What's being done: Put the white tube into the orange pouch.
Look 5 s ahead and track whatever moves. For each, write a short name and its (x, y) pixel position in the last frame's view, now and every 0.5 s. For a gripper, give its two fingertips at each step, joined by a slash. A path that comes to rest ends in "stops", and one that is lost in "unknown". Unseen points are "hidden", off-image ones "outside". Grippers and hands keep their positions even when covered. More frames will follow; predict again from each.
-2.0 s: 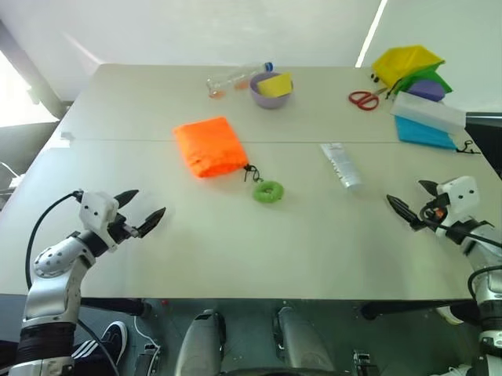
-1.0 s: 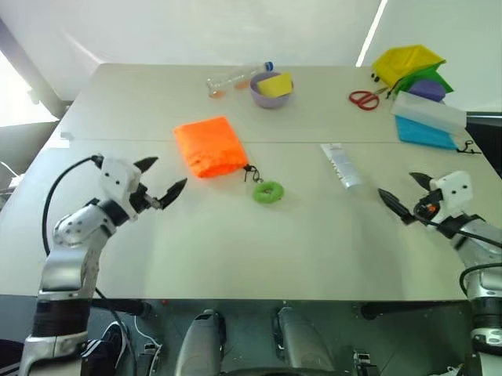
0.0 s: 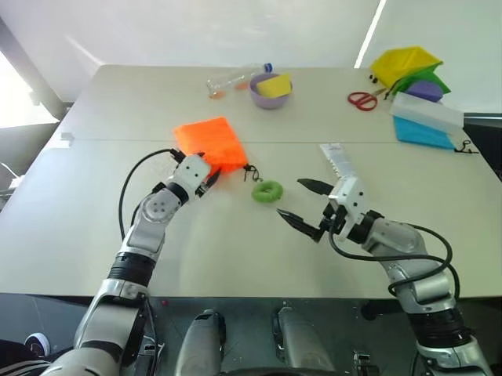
orange drawstring pouch: (210, 146) (210, 151) (209, 157) (209, 161) (209, 161) (209, 161) (209, 161) (209, 161) (208, 160) stops
white tube: (341, 165) (341, 165) (341, 165) (341, 165) (341, 165) (336, 165) (260, 211) (256, 196) (252, 190) (248, 186) (238, 179)
left gripper: (205, 153)/(220, 168) (206, 165)/(211, 171) (203, 175)/(207, 179) (209, 180)/(213, 183) stops
right gripper: (297, 180)/(277, 209) (306, 176)/(285, 203) (318, 170)/(294, 195) (364, 157)/(333, 172) (362, 172)/(336, 183) (351, 178)/(337, 185) (293, 220)/(278, 237) (282, 203)/(268, 217) (277, 197)/(263, 210) (268, 193)/(255, 205) (258, 189)/(246, 199)

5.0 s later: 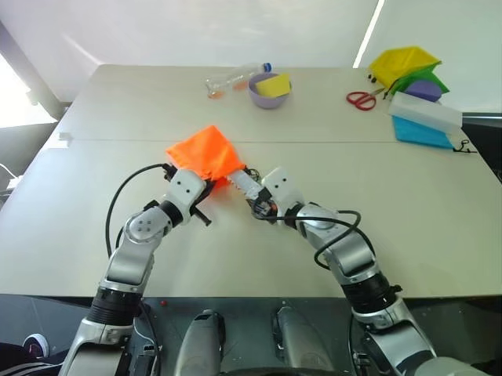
orange drawstring pouch: (206, 157) (204, 157) (201, 157) (198, 157) (197, 154) (196, 157) (197, 157) (197, 157) (198, 157) (198, 163) (198, 172)
white tube: (238, 179) (227, 171) (217, 164) hidden hidden hidden (207, 162) (207, 162) (207, 162) hidden hidden
green ring: hidden hidden hidden (257, 180) (255, 176) (255, 179) (253, 182) (253, 183) (253, 183) (268, 189) (286, 201)
left gripper: (212, 179)/(216, 182) (213, 178)/(217, 181) (213, 177)/(217, 180) (214, 177)/(218, 180) (216, 179)/(220, 183) (216, 180)/(220, 183) (215, 181)/(219, 185) (216, 182)/(219, 186) (216, 183)/(220, 186) (213, 191)/(217, 194) (207, 204)/(210, 208)
right gripper: (258, 189)/(246, 199) (248, 180)/(238, 192) (238, 173)/(228, 184) (231, 172)/(222, 183) (225, 168)/(217, 179) (228, 166)/(215, 189) (252, 173)/(231, 197) (255, 177)/(232, 200) (251, 181)/(243, 192) (264, 189)/(259, 195) (282, 201)/(277, 207)

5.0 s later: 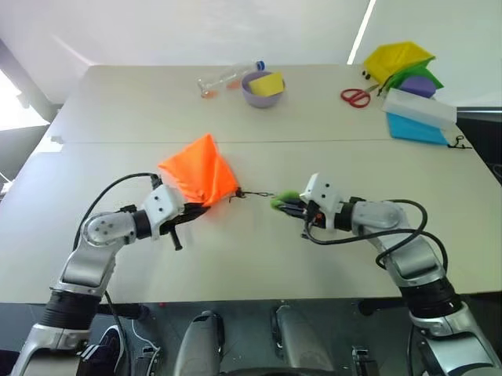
orange drawstring pouch: (198, 172) (202, 177) (204, 179) (210, 179) (215, 180) (216, 180) (216, 180) (214, 179) (204, 175) (197, 174) (198, 175)
green ring: (286, 201) (305, 194) (296, 201) (291, 195) (290, 193) (291, 192) (292, 191) (298, 188) (320, 176) (315, 179) (312, 188)
left gripper: (207, 204)/(210, 208) (203, 210)/(206, 213) (217, 205)/(223, 230) (246, 167)/(248, 194) (254, 181)/(253, 202) (256, 194)/(254, 206) (257, 201)/(256, 205) (254, 201)/(253, 206) (230, 202)/(229, 206) (218, 201)/(215, 212) (218, 175)/(220, 199)
right gripper: (282, 201)/(277, 207) (300, 197)/(296, 204) (292, 201)/(287, 208) (288, 195)/(283, 201) (286, 192)/(282, 199) (287, 190)/(283, 197) (288, 190)/(283, 197) (294, 188)/(289, 195) (318, 180)/(315, 187) (318, 181)/(315, 190) (311, 183)/(303, 201)

